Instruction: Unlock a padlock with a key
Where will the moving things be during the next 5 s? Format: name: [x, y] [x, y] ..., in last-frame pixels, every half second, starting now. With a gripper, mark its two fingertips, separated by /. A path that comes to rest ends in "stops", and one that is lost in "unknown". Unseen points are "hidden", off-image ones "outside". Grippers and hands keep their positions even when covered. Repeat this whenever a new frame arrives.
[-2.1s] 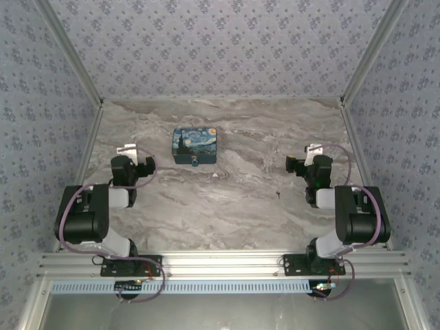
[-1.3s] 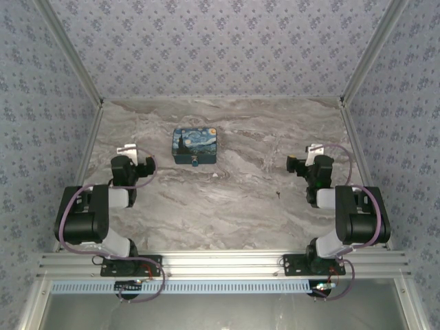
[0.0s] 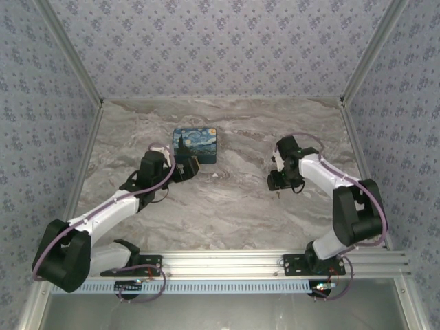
small metal key: [278, 195] [278, 195] [278, 195] hidden hidden [269, 166] [268, 166] [265, 166] [265, 165] [264, 165] [254, 164]
robot's left gripper: [177, 167]/[196, 162] [176, 165]/[195, 160] [176, 165]/[194, 160] [176, 164]/[195, 159] [203, 158]/[220, 169] [229, 148]/[241, 171] [252, 152]/[258, 171] [260, 154]/[264, 170] [262, 160]/[263, 166] [262, 164]/[262, 164] [251, 160]/[251, 160]
robot's right gripper: [274, 186]/[285, 184] [275, 191]/[282, 190] [277, 190]/[280, 189] [276, 185]/[276, 185] [271, 167]/[271, 167] [277, 161]/[277, 161] [274, 163]/[274, 164] [272, 162]/[272, 162] [272, 162]/[272, 162] [272, 163]/[272, 163] [286, 157]/[287, 172]

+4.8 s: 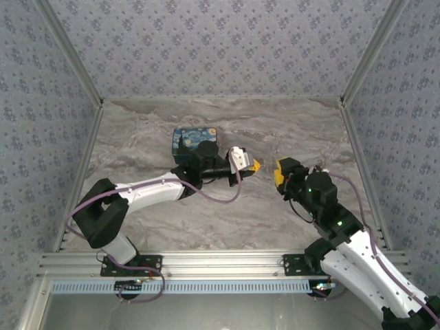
small metal key: [262, 165] [240, 161] [223, 171] [219, 176] [219, 176] [219, 176] [219, 176] [236, 176] [260, 180] [264, 186] hidden
small teal padlock: hidden hidden hidden hidden hidden hidden hidden hidden [195, 162] [197, 162] [204, 164]
Starry Night tin box: [195, 146] [195, 146] [195, 146] [195, 146] [195, 146] [195, 146] [195, 146] [195, 146] [195, 146] [198, 147] [213, 151]
robot's left gripper: [259, 164]/[259, 164] [236, 159]/[236, 159] [218, 169]/[218, 169] [214, 175]/[214, 175] [214, 175]/[214, 175] [214, 175]/[214, 175] [212, 171]/[214, 177] [194, 141]/[211, 152] [205, 141]/[221, 143] [211, 139]/[226, 140] [221, 146]/[236, 149]
robot's right gripper: [279, 159]/[277, 170] [276, 160]/[294, 167] [246, 193]/[260, 172] [227, 186]/[232, 169] [220, 179]/[221, 170] [221, 177]/[221, 175] [221, 176]/[221, 176] [236, 176]/[237, 176] [260, 182]/[260, 182] [267, 190]/[267, 190] [272, 192]/[272, 192]

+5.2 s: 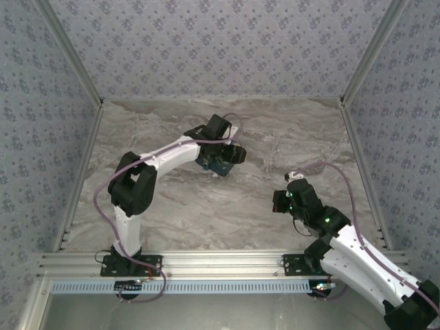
small metal key: hidden [288, 189] [282, 188] [273, 185] [263, 183] [247, 159] hidden hidden hidden hidden hidden
small teal padlock: [206, 165] [223, 171] [230, 169] [230, 169] [230, 169] [230, 169] [230, 169] hidden hidden hidden hidden
Starry Night tin box: [217, 152] [236, 159] [239, 155] stops
robot's left gripper: [229, 152]/[244, 156] [249, 158]/[263, 163] [254, 146]/[268, 151] [210, 146]/[224, 151] [218, 161]/[228, 166] [221, 164]/[230, 168] [222, 168]/[230, 172] [228, 170]/[236, 174] [229, 169]/[237, 173] [224, 165]/[234, 169] [227, 166]/[235, 169]
robot's right gripper: [277, 193]/[277, 193] [289, 193]/[290, 194] [282, 192]/[282, 192] [270, 188]/[270, 188] [265, 187]/[265, 187] [248, 158]/[248, 158] [240, 151]/[240, 151] stops

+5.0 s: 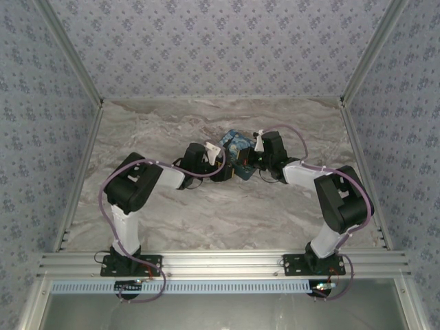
robot's left gripper: [227, 166]/[235, 169] [229, 167]/[235, 170] [229, 167]/[235, 170] [230, 167]/[236, 170] [231, 168]/[236, 170] [232, 169]/[236, 170] [231, 172]/[235, 173] [235, 177]/[239, 176] [239, 177]/[242, 176] stops
robot's right gripper: [239, 154]/[239, 154] [238, 154]/[239, 154] [238, 154]/[238, 154] [238, 154]/[238, 155] [237, 155]/[238, 155] [237, 155]/[237, 155] [242, 148]/[242, 148] [253, 180]/[253, 180] [250, 189]/[251, 189] stops

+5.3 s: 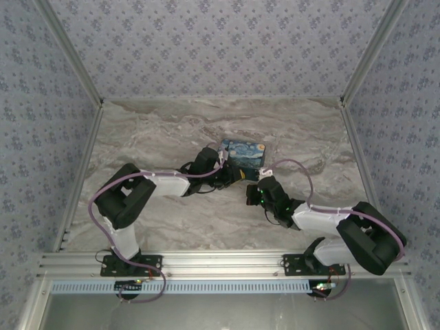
robot's right gripper: [249, 186]/[249, 186] [248, 184]/[248, 184] [248, 183]/[248, 183] [248, 179]/[249, 179] stops

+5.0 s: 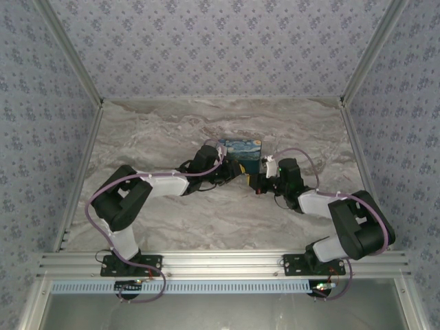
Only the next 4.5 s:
small metal key: [247, 175] [245, 175] [243, 173] [242, 171] [242, 176] [242, 179] [241, 179] [240, 180] [235, 184] [236, 184]
small teal padlock: [243, 169] [243, 170] [241, 167] [241, 166] [240, 170] [240, 173] [239, 174] [239, 175] [236, 177] [233, 179]
robot's left gripper: [242, 171]/[244, 170] [241, 172]/[243, 170] [240, 170]/[242, 168] [239, 168]/[241, 167] [239, 174]/[241, 172] [238, 175]/[241, 174] [238, 174]/[240, 173] [237, 178]/[240, 176] [233, 180]/[240, 175] [227, 184]/[234, 177]
robot's right gripper: [248, 177]/[248, 177] [246, 178]/[246, 178] [243, 174]/[243, 174] [242, 173]/[242, 173] [242, 180]/[243, 179] [242, 181]/[243, 181] [242, 179]/[242, 179] [241, 184]/[241, 184] [235, 187]/[236, 187] [235, 187]/[236, 187]

